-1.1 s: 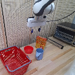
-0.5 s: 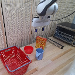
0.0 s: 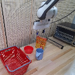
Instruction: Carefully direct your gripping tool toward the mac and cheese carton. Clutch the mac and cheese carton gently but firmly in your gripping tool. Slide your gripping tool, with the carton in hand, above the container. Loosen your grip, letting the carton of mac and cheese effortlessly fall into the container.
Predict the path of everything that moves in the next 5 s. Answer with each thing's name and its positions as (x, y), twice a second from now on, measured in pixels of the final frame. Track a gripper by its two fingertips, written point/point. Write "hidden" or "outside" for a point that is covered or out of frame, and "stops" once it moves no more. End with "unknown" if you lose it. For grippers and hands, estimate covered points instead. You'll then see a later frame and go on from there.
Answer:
orange mac and cheese box: (41, 43) (41, 43) (41, 43) (41, 43) (42, 43) (43, 40) (43, 32) (40, 28) (33, 30) (24, 37) (15, 43)
gripper: (44, 33)/(39, 34) (43, 35)/(39, 36) (44, 36)/(39, 38) (44, 39)/(40, 40) (43, 40)/(41, 41) (43, 37)/(42, 37) (44, 29)/(42, 29) (41, 25)/(39, 25) (34, 24)/(32, 24) (26, 27)/(23, 27) (16, 36)/(13, 36)

